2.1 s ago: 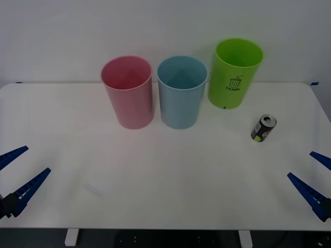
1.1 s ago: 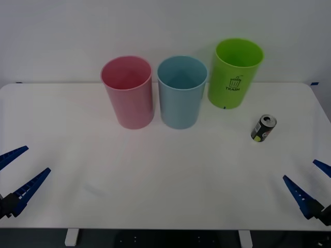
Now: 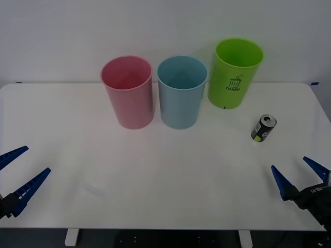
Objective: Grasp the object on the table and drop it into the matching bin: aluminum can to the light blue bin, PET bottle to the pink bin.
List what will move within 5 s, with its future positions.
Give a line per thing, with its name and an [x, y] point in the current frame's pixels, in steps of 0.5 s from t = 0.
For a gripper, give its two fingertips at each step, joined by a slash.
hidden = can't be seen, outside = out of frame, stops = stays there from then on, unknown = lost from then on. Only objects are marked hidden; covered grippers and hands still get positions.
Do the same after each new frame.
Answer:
black aluminum can: [264, 128] [264, 128] [264, 128] [264, 128] [264, 128] [263, 128] [262, 128] [261, 125] [259, 121] [257, 118] [257, 96]
robot's right gripper: [275, 167]/[304, 160] [267, 155]/[295, 150] [261, 147]/[288, 143] [255, 139]/[282, 135] [250, 131]/[277, 127] [247, 126]/[273, 122] [253, 125]/[265, 124] [256, 123]/[257, 123] [250, 118]/[251, 117] [248, 112]/[249, 112] [250, 97]/[251, 96]

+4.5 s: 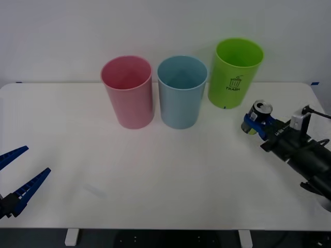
black aluminum can: [257, 117] [257, 94] [257, 71] [242, 53] [214, 44] [194, 43] hidden hidden hidden hidden hidden
robot's right gripper: [248, 112]/[249, 111] [251, 95]/[252, 94] [248, 69]/[249, 68] [232, 48]/[233, 47] [203, 41]/[204, 40] [184, 39]/[185, 38] [176, 41]/[177, 40] [170, 43]/[182, 37] [166, 45]/[188, 32] [181, 49]/[199, 34] [219, 62]/[236, 45]

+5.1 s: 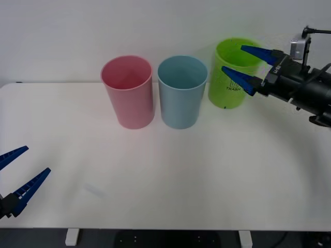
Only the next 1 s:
robot's right gripper: [224, 66]/[241, 48] [248, 97]/[268, 76] [265, 129]/[284, 106]

